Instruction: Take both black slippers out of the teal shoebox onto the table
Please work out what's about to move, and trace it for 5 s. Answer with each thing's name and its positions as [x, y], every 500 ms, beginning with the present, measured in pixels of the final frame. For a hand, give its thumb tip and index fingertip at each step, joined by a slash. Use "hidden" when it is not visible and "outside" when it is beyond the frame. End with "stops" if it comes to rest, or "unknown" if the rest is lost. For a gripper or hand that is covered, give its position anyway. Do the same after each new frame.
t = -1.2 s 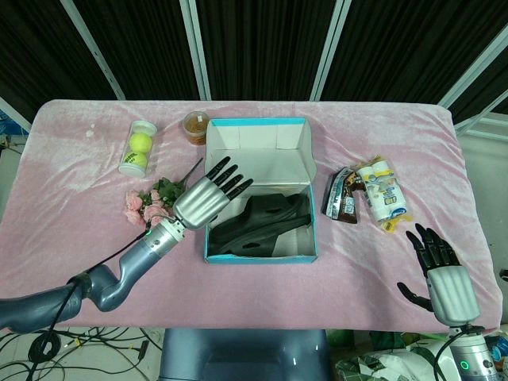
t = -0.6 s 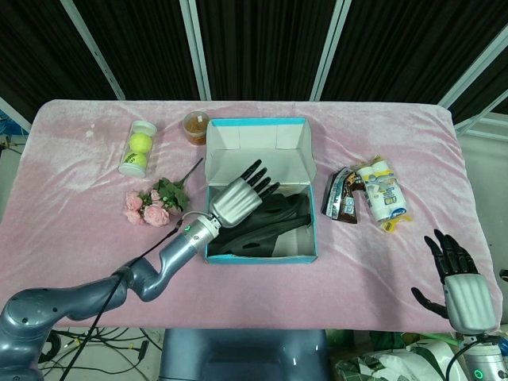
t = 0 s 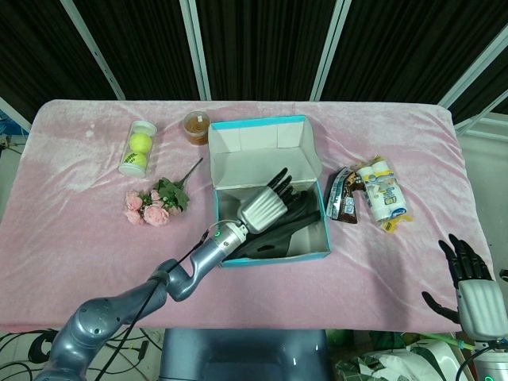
black slipper: [269, 217] [272, 212] [254, 199] [186, 188] [115, 200] [91, 211] [86, 216] [88, 222] stops
left robot hand: [284, 215]/[301, 194] [285, 207]/[298, 187] [259, 193]/[272, 170] [185, 182]/[192, 156] [112, 192]/[113, 167] [87, 203]/[84, 180] [85, 209]/[81, 184] [89, 219]/[89, 186] [82, 249]/[77, 202] [56, 250]/[39, 206] [56, 252]/[38, 208]
right robot hand: [422, 292]/[439, 240] [423, 293]/[441, 241] [424, 292]/[441, 240] [418, 288]/[432, 236] [412, 285]/[423, 233] [408, 282]/[418, 230] [403, 279]/[412, 227] [381, 269]/[381, 216] [302, 253]/[276, 206] [267, 241]/[247, 206] [278, 242]/[264, 211]

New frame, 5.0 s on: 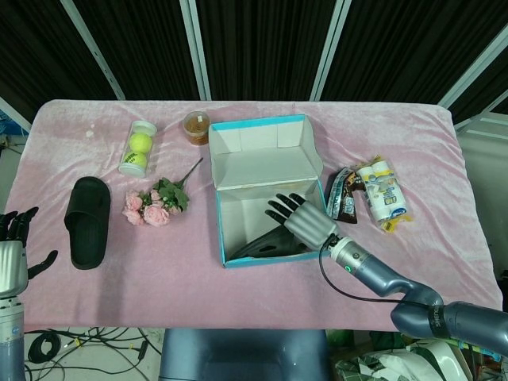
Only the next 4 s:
black slipper: [275, 237] [277, 240] [275, 242] [288, 220] [367, 194] [403, 205] [368, 217] [358, 230] [364, 239]
teal shoebox: [270, 192] [270, 192] [275, 202] [275, 202] [275, 202] [275, 202] [264, 203] [255, 205] [255, 205]
left robot hand: [56, 252]/[38, 208] [51, 257]/[30, 214] [52, 260]/[31, 217] [56, 258]/[36, 214] [58, 259]/[37, 215] [58, 264]/[38, 219] [54, 267]/[33, 223] [44, 269]/[21, 224] [33, 270]/[10, 224]
right robot hand: [279, 242]/[265, 211] [282, 244]/[269, 221] [280, 244]/[268, 225] [297, 229]/[282, 202] [379, 206]/[366, 175] [414, 216]/[403, 189] [379, 224]/[366, 191] [377, 232]/[365, 184] [398, 238]/[387, 179]

